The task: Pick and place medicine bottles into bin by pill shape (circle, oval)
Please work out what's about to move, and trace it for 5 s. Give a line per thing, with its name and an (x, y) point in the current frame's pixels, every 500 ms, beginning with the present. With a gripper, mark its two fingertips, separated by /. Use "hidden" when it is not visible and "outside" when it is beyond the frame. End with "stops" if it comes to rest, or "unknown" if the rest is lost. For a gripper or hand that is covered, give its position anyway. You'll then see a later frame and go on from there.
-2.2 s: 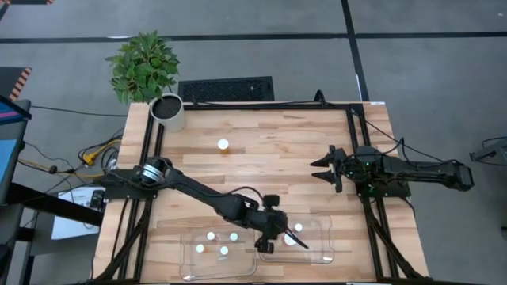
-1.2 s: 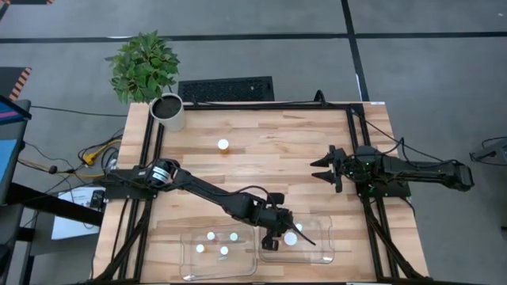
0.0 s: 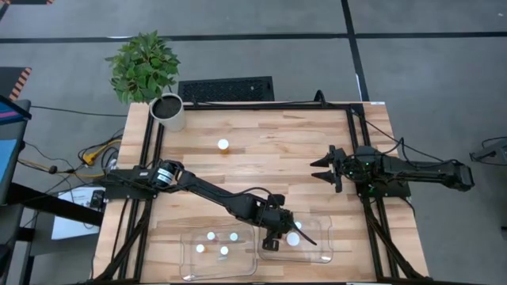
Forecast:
amber medicine bottle with white cap: (223, 146) (223, 146) (223, 146) (223, 146) (223, 146) (223, 146) hidden hidden hidden (273, 179) hidden
robot's left gripper: (285, 222)/(284, 231) (286, 221)/(285, 230) (273, 190)/(272, 200) (235, 139)/(238, 157) (223, 132)/(227, 148) (224, 137)/(227, 152) (224, 139)/(226, 150) (224, 140)/(226, 149) (246, 141)/(248, 151) (275, 176)/(274, 190) (306, 210)/(302, 223)

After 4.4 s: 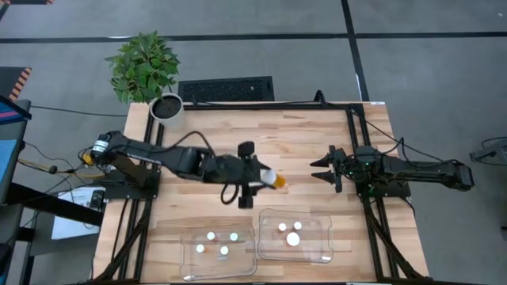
amber medicine bottle with white cap: (273, 179) hidden hidden (310, 238) (309, 241) (307, 239) stops
robot's left gripper: (271, 168)/(271, 182) (301, 207)/(298, 220) (309, 217)/(305, 229) (314, 232)/(307, 244) (313, 230)/(307, 241) (310, 232)/(304, 242) (310, 231)/(304, 242) (311, 229)/(304, 241) (318, 214)/(311, 229) (284, 171)/(284, 189) (251, 166)/(247, 185)

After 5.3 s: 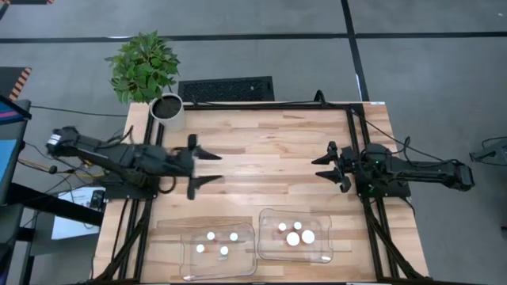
robot's left gripper: (223, 159)/(223, 176) (195, 156)/(194, 169) (195, 157)/(195, 170) (196, 158)/(197, 170) (195, 157)/(197, 169) (196, 157)/(197, 170) (196, 158)/(198, 171) (196, 158)/(198, 171) (192, 193)/(184, 206) (197, 182)/(192, 196) (197, 180)/(193, 194)
robot's right gripper: (316, 172)/(312, 162) (319, 169)/(315, 158) (323, 171)/(318, 159) (318, 172)/(314, 162) (313, 176)/(311, 165) (324, 163)/(322, 151) (317, 164)/(317, 153) stops

